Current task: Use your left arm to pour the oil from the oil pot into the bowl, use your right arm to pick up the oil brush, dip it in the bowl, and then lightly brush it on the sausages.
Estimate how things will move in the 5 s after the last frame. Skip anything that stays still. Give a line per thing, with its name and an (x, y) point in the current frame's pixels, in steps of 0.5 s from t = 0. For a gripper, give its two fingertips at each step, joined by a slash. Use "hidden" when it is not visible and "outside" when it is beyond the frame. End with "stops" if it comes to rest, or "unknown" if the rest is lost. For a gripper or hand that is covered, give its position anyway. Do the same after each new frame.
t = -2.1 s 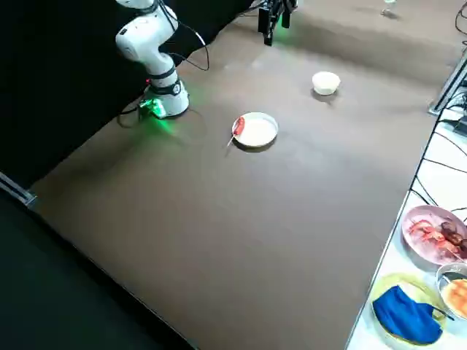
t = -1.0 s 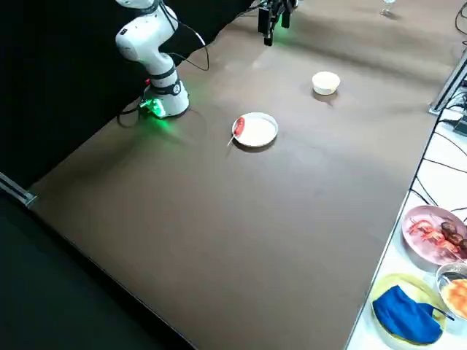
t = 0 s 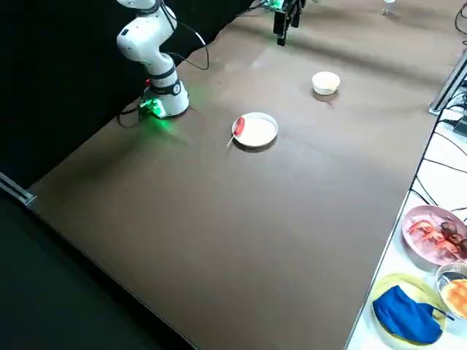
robot's right gripper: (282, 45)/(294, 29) (292, 57)/(303, 40) (297, 62)/(308, 44) (290, 55)/(304, 37) (279, 47)/(294, 31) stops

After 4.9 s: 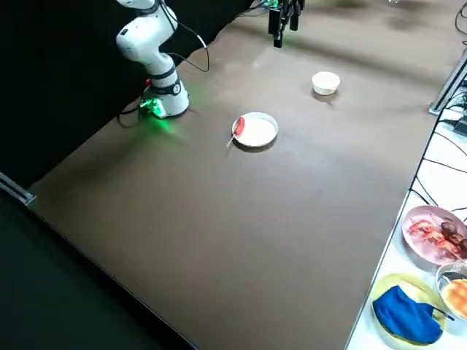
small clear oil pot: (393, 0) hidden hidden hidden (351, 14) (350, 22) (347, 35) (344, 45) (341, 51) (338, 57) (353, 52)
robot's left gripper: outside outside outside outside (351, 11)/(361, 16) (337, 31)/(347, 35) (341, 43)/(352, 45) (334, 57)/(346, 57) (332, 64)/(343, 64) (332, 65)/(344, 64) (349, 49)/(361, 50)
robot's right gripper: (279, 47)/(293, 31) (279, 47)/(293, 31) (278, 47)/(292, 31) (283, 41)/(294, 26) (285, 47)/(295, 31) (291, 56)/(300, 39) (297, 55)/(306, 36) (305, 55)/(315, 35) (315, 58)/(324, 36) (319, 62)/(328, 41) (323, 65)/(332, 45)

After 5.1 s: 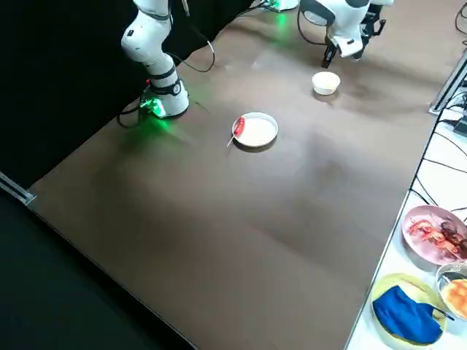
small clear oil pot: (355, 51) (369, 24) (380, 7) (388, 7) (394, 6) (395, 3) (396, 1) (393, 3) (390, 6) stops
wooden oil brush: (330, 87) (330, 87) (330, 87) (330, 87) (330, 87) (330, 87) (330, 87) (331, 86) (331, 85) (335, 80) (303, 86)
robot's left gripper: (354, 42)/(366, 45) (364, 23)/(374, 28) (370, 9)/(380, 15) outside/(393, 1) outside outside outside outside outside outside outside
robot's right gripper: (324, 65)/(333, 45) (331, 74)/(335, 56) (343, 88)/(343, 71) (345, 94)/(344, 83) (339, 96)/(338, 87) (334, 93)/(334, 85) (333, 93)/(332, 87) (332, 88)/(332, 87) (332, 84)/(332, 83) (337, 79)/(338, 78) (321, 76)/(322, 75)

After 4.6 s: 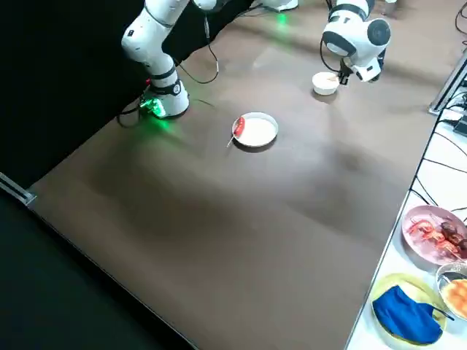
wooden oil brush: (336, 79) (295, 88) (265, 100) (253, 116) (255, 124) (257, 132) (269, 119) (286, 96) (302, 73) hidden hidden
red sausage on a skewer: (239, 128) (239, 128) (239, 128) (239, 128) (238, 132) (238, 136) stops
robot's right gripper: (339, 77)/(339, 76) (309, 78)/(310, 77) (271, 101)/(271, 100) (263, 115)/(264, 114) (261, 127)/(261, 126) (265, 132)/(265, 131) (280, 121)/(280, 121) (304, 81)/(305, 80) (311, 69)/(312, 68) (310, 62)/(311, 61) (312, 60)/(313, 60)

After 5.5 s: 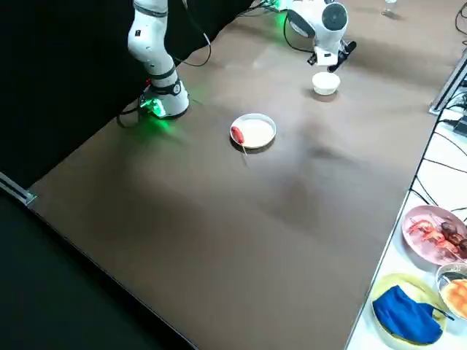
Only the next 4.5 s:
robot's right gripper: (317, 58)/(318, 57) (321, 64)/(322, 63) (329, 70)/(329, 69) (330, 81)/(331, 80) (325, 85)/(334, 75) (319, 85)/(331, 71) (308, 61)/(321, 42) (295, 44)/(307, 27) (281, 33)/(293, 17) (283, 36)/(294, 22)

